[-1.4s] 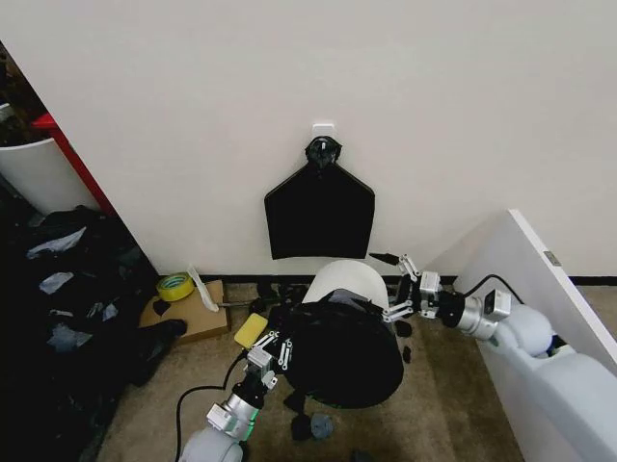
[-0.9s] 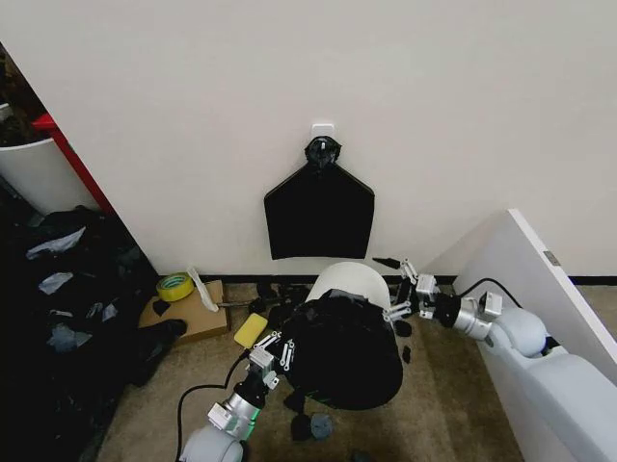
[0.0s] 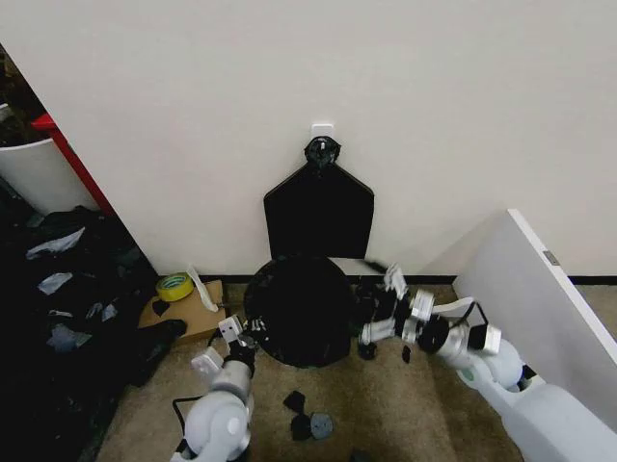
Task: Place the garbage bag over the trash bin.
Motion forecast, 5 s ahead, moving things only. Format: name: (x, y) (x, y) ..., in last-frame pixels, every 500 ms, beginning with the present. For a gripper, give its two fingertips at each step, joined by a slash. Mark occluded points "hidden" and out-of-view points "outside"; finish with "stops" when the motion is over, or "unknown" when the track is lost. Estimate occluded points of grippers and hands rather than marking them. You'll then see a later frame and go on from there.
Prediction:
white trash bin: (302, 313) (288, 301) (290, 296) (290, 294) (290, 291) (292, 288) (293, 286) (293, 284) (294, 278) (296, 280) (296, 311)
black garbage bag: (300, 312) (283, 301) (283, 296) (283, 294) (283, 291) (284, 288) (285, 286) (285, 284) (285, 278) (289, 280) (293, 310)
robot's left gripper: (262, 310)/(262, 310) (250, 317)/(251, 316) (251, 313)/(251, 312) (252, 309)/(252, 309) (249, 306)/(249, 306) (250, 305)/(250, 305) (252, 304)/(252, 303) (251, 304)/(251, 303) (251, 302)/(252, 302) (254, 301)/(255, 300) (262, 310)/(262, 310)
robot's right gripper: (357, 262)/(338, 307) (348, 293)/(333, 337) (342, 300)/(325, 339) (359, 297)/(343, 332) (362, 307)/(350, 347) (357, 293)/(337, 328) (357, 290)/(336, 323) (356, 308)/(344, 351) (344, 294)/(322, 328) (362, 281)/(340, 315) (390, 268)/(372, 303)

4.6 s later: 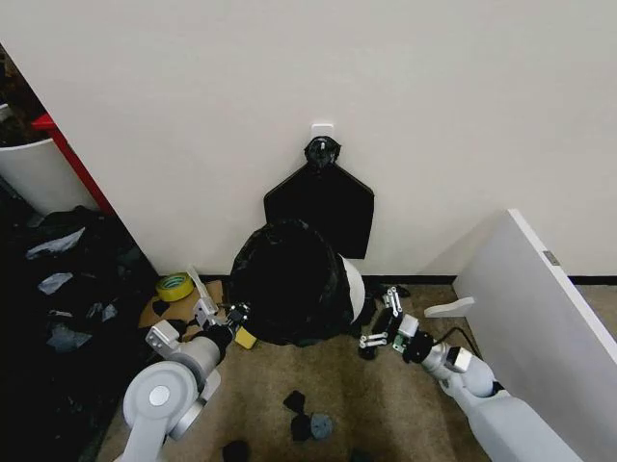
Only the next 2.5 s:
white trash bin: (297, 283) (296, 318) (301, 332) (308, 333) (313, 332) (313, 332)
black garbage bag: (291, 283) (294, 317) (300, 331) (308, 332) (313, 332) (313, 331)
robot's left gripper: (254, 301)/(254, 300) (264, 318)/(264, 317) (266, 350)/(266, 349) (267, 350)/(276, 346) (239, 335)/(268, 325) (223, 333)/(257, 318)
robot's right gripper: (362, 284)/(342, 320) (385, 260)/(362, 293) (359, 252)/(323, 280) (361, 253)/(325, 281) (367, 252)/(331, 277) (373, 251)/(335, 274)

